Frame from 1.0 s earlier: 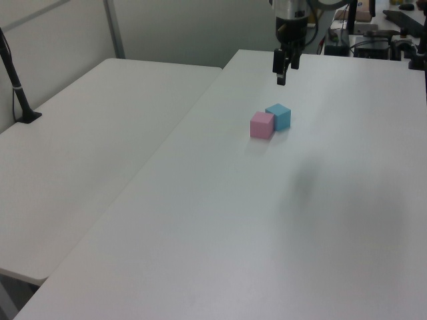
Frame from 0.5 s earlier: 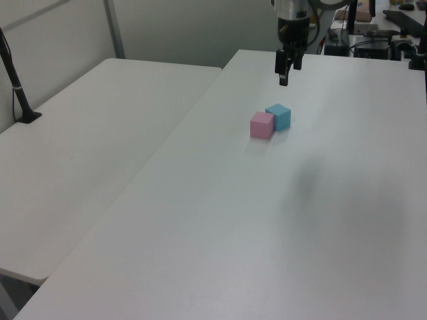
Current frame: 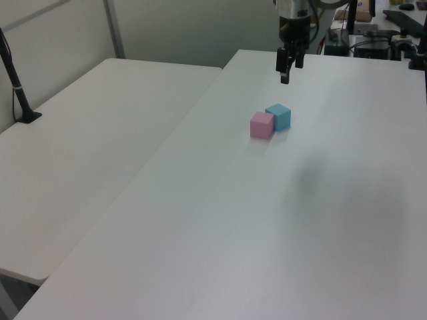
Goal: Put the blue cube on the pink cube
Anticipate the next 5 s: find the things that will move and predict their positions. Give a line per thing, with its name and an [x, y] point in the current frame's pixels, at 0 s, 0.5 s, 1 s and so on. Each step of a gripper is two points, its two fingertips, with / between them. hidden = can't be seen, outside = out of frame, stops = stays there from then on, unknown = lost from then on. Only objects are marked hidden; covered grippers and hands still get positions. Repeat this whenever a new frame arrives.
blue cube: [278, 117] [278, 117] [278, 117] [278, 117] [277, 116] [280, 117] [279, 117] [279, 117] [279, 117] [282, 111] [279, 100]
gripper: [299, 68]/[286, 83] [301, 73]/[284, 83] [295, 93]/[277, 102] [291, 98]/[271, 105] [286, 101]/[265, 108] [285, 98]/[265, 104] [280, 106]/[261, 112] [283, 102]/[263, 108] [285, 103]/[265, 109] [284, 111]/[269, 118] [283, 87]/[274, 92]

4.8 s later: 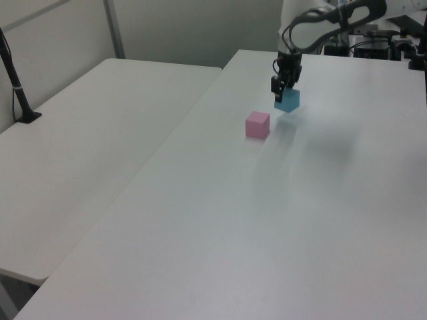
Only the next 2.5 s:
blue cube: [287, 99] [263, 103] [260, 106] [258, 109] stops
gripper: [288, 98]/[279, 104] [261, 97]/[256, 104] [258, 101]/[252, 108] [256, 103]/[250, 111] [254, 89]/[245, 100] [288, 60]/[280, 72]

